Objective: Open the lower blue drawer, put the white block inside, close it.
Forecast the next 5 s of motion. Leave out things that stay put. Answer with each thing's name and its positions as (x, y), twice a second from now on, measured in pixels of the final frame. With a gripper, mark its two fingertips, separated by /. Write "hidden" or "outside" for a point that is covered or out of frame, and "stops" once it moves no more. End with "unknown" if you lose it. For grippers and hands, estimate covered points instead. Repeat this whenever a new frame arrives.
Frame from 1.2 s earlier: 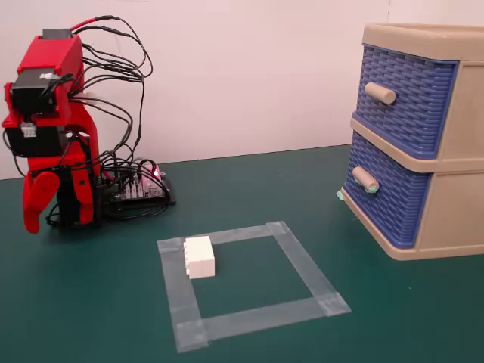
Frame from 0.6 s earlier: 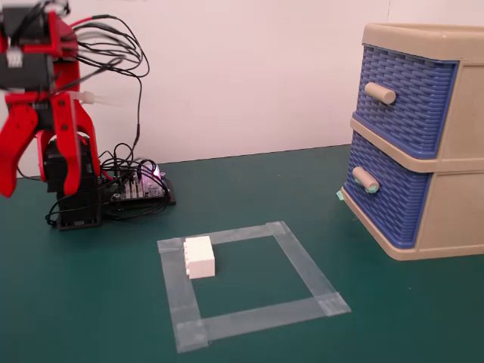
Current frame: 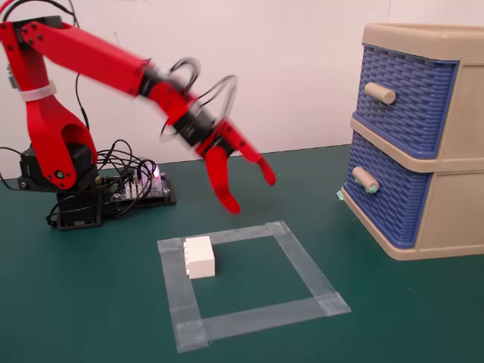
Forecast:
white block: (200, 257) (200, 257) (200, 257) (200, 257) (200, 257) (200, 257) (200, 257) (200, 257) (197, 257) (197, 257) (222, 208)
blue drawer with green-marked handle: (425, 183) (425, 183) (425, 183) (425, 183) (408, 185) (355, 190) (345, 191) stops
red robot gripper: (237, 212)/(272, 184) (324, 213)/(330, 168) (365, 199)/(365, 154) (370, 197)/(371, 166) (346, 195)/(352, 170) (277, 199)/(286, 174) (196, 187)/(230, 163) (171, 216)/(220, 198) (175, 255)/(225, 240) (175, 269)/(217, 253) (204, 222)/(240, 198)

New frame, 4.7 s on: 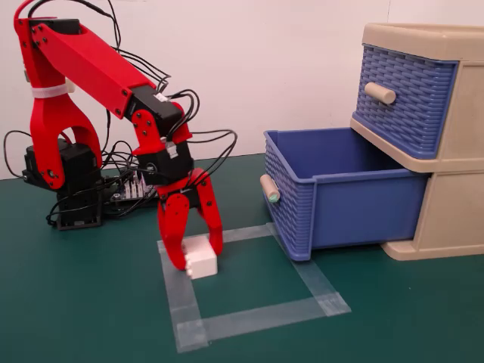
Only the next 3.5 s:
white block: (199, 257) (238, 175) hidden hidden hidden hidden hidden hidden
blue drawer with green-marked handle: (345, 191) (345, 191) (345, 191) (345, 191) (353, 190) (390, 186) (406, 185) (422, 183)
red robot gripper: (182, 269)/(217, 253) (219, 190)/(256, 160) (250, 139)/(285, 103) (241, 102)/(278, 64) (208, 167)/(253, 164) (258, 188)/(302, 179) (151, 195)/(203, 189) (44, 203)/(104, 200)

